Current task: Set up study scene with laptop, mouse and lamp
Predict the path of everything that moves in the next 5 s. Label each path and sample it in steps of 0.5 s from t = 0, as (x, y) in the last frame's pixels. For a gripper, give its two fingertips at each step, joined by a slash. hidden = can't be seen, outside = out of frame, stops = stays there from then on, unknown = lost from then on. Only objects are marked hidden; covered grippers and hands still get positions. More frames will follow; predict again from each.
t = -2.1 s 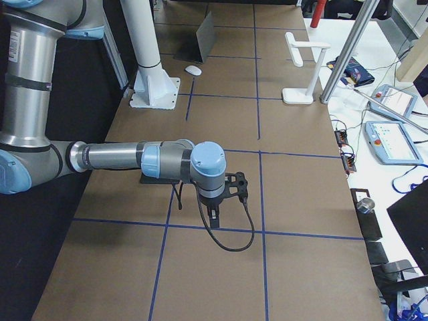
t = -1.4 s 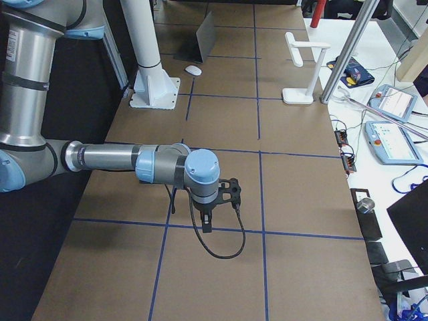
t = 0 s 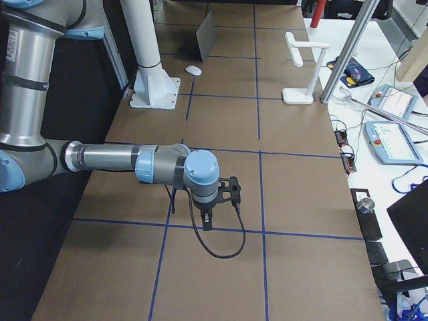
grey open laptop: (199, 42) (199, 42) (199, 42) (199, 42) (199, 42) (201, 41) (204, 40) (217, 48) (234, 60) (249, 71) (250, 76)
robot's left gripper: outside outside (208, 2)/(217, 6) (201, 13)/(212, 16) (195, 20)/(206, 23) (196, 25)/(202, 27) (206, 23)/(207, 23) (225, 24)/(226, 24) (244, 37)/(245, 36) (257, 46)/(258, 45) (258, 53)/(259, 52)

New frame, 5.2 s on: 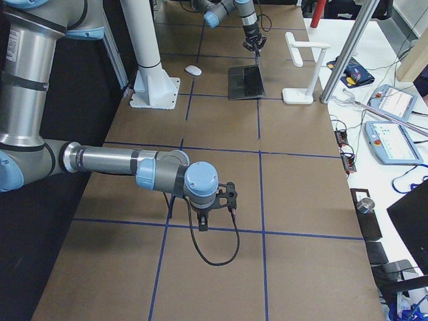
black mouse pad: hidden hidden hidden hidden hidden hidden (161, 173) (161, 173) (161, 170) (163, 166) (193, 144)
robot's left gripper: (257, 55)/(258, 55) (257, 59)/(258, 59) (261, 56)/(270, 54) (260, 52)/(275, 49) (242, 40)/(256, 37) (228, 31)/(239, 31) (215, 36)/(224, 37) stops
robot's right gripper: (202, 199)/(203, 224) (202, 200)/(203, 224) (202, 201)/(203, 225) (203, 197)/(204, 221) (211, 173)/(211, 195) (204, 162)/(201, 181) (191, 164)/(186, 181) (180, 173)/(175, 188) (177, 176)/(174, 185) (180, 170)/(179, 171) (203, 145)/(203, 145)

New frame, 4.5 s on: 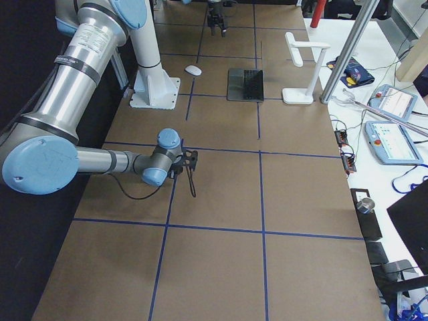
black mouse pad: (161, 167) (192, 145) (219, 128) (236, 123) (244, 120) stops
robot's left gripper: (213, 35)/(222, 36) (213, 34)/(222, 36) (212, 34)/(221, 35) (208, 36)/(214, 40) (206, 36)/(205, 42) (200, 44)/(195, 52) (199, 53)/(190, 60) (200, 63)/(190, 70) (200, 64)/(191, 71) (197, 64)/(189, 70) (196, 64)/(187, 70)
robot's right gripper: (179, 171)/(179, 172) (201, 146)/(201, 146) (237, 129)/(237, 129) (252, 125)/(252, 126) (258, 124)/(257, 126) (261, 115)/(255, 127) (261, 120)/(254, 136) (259, 131)/(252, 147) stops

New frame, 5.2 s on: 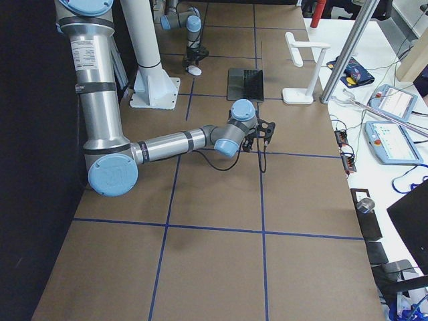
white computer mouse: (193, 70) (193, 70) (192, 69) (193, 70) (203, 81) (218, 98) (230, 112) (235, 117) hidden hidden (241, 117)
robot's left gripper: (196, 64)/(187, 71) (195, 67)/(187, 73) (193, 68)/(187, 72) (195, 66)/(189, 69) (200, 78)/(195, 83) (218, 98)/(215, 102) (231, 110)/(230, 116) (236, 114)/(235, 119) (240, 111)/(240, 118) (247, 103)/(247, 111) (236, 77)/(236, 84)
robot's right gripper: (257, 132)/(251, 149) (257, 131)/(251, 148) (257, 131)/(251, 148) (257, 132)/(250, 149) (258, 133)/(251, 151) (257, 134)/(250, 152) (256, 135)/(249, 153) (256, 135)/(249, 152) (255, 134)/(248, 151) (253, 135)/(246, 152) (241, 148)/(235, 167)

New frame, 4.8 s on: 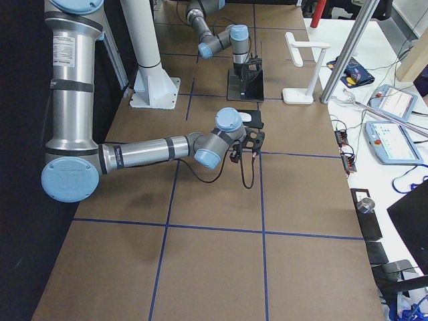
robot's left gripper: (243, 89)/(243, 97) (226, 54)/(224, 60) (226, 24)/(220, 31) (233, 2)/(227, 8) outside outside outside outside outside stops
robot's right gripper: (247, 141)/(240, 159) (226, 166)/(222, 187) (207, 186)/(205, 208) (213, 192)/(213, 216) (215, 196)/(214, 219) (213, 194)/(213, 218) (209, 185)/(209, 208) (204, 187)/(206, 210) (204, 188)/(206, 212) stops

